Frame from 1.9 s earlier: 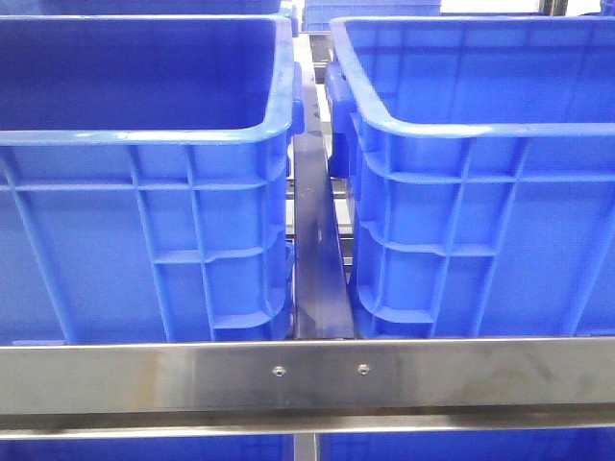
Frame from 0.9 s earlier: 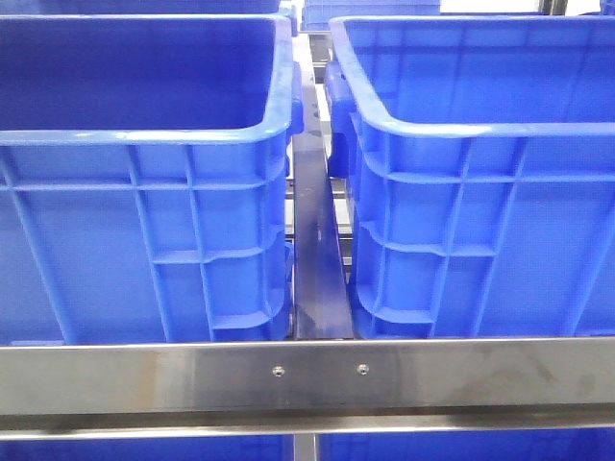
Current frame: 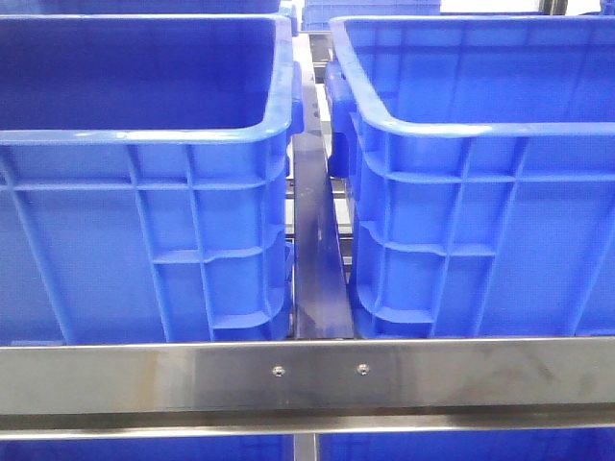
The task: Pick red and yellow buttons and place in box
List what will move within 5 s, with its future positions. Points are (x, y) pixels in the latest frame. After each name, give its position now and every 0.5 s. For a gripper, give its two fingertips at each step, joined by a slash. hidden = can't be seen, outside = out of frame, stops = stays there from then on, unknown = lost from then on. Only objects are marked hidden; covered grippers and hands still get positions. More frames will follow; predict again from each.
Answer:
yellow push button: hidden hidden hidden hidden hidden (131, 34) (197, 33) (246, 32) stops
left gripper: outside outside outside outside outside (113, 60)/(137, 54) (184, 61)/(206, 52) (236, 62)/(257, 50) stops

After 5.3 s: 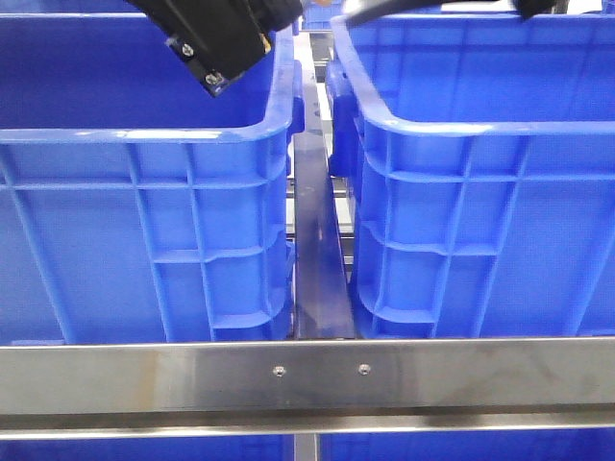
yellow push button: (245, 36) (245, 36) (243, 31) (276, 19) (417, 12) (508, 40) (518, 87) (501, 119) (493, 140) (489, 140) (488, 138)
left gripper: (234, 65)/(256, 54) (234, 65)/(256, 54) (237, 64)/(260, 51) (211, 41)/(241, 28) (183, 28)/(215, 14) (177, 29)/(208, 14) stops
right gripper: (348, 20)/(351, 0) (297, 37)/(303, 0) (293, 35)/(294, 1) (322, 16)/(321, 1) outside outside (507, 65)/(544, 72) (486, 98)/(523, 104) (474, 120)/(516, 124) (465, 110)/(526, 111) (496, 53)/(544, 58)

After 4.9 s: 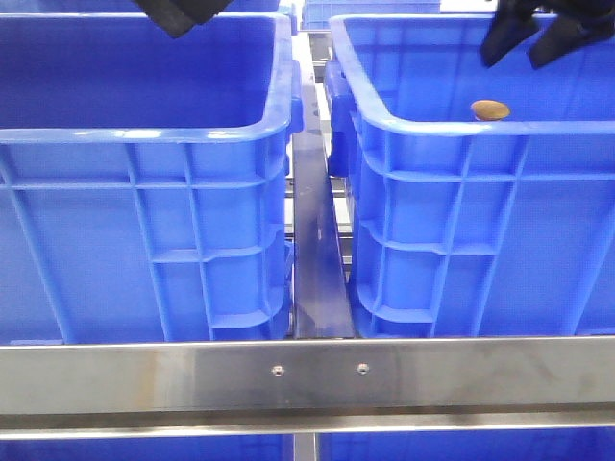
red push button: hidden hidden hidden hidden hidden hidden hidden hidden (112, 67) (232, 4) (299, 11)
left gripper: (177, 29)/(208, 14) (177, 29)/(208, 14) (111, 33)/(178, 41) (19, 18)/(117, 43) (0, 101)/(99, 114) (15, 152)/(95, 158) (34, 187)/(91, 190) (38, 155)/(86, 162) (91, 70)/(129, 75) outside outside
right gripper: (486, 63)/(535, 65) (537, 11)/(577, 27) outside outside outside outside outside outside outside outside outside

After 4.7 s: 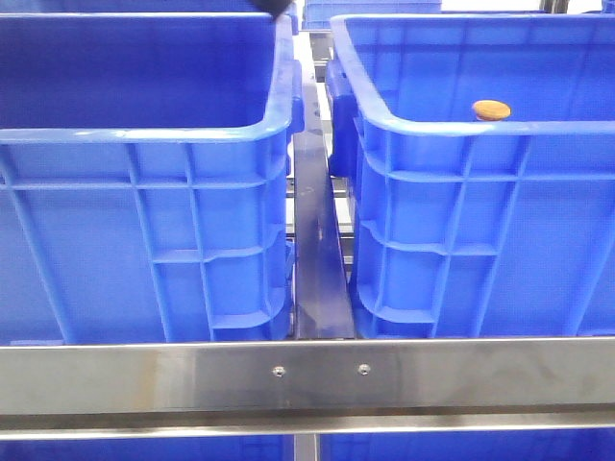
red push button: (277, 1) (313, 17) (313, 19) (312, 20) (308, 21) (475, 4) (584, 50) (600, 110) (593, 134) (590, 140) (588, 140)
left gripper: outside outside outside outside (269, 8)/(303, 5) (261, 9)/(275, 1) stops
right gripper: outside outside outside (364, 6)/(363, 0) (361, 6)/(357, 0) outside (611, 34)/(613, 40) (591, 74)/(613, 85) (577, 106)/(613, 114) (572, 112)/(611, 120) (568, 116)/(611, 122)

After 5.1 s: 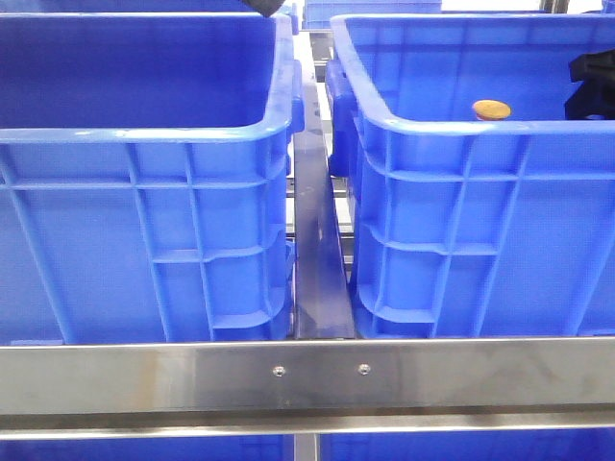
right gripper: (567, 117)/(611, 123) (553, 109)/(613, 114) outside outside outside outside outside outside outside outside outside

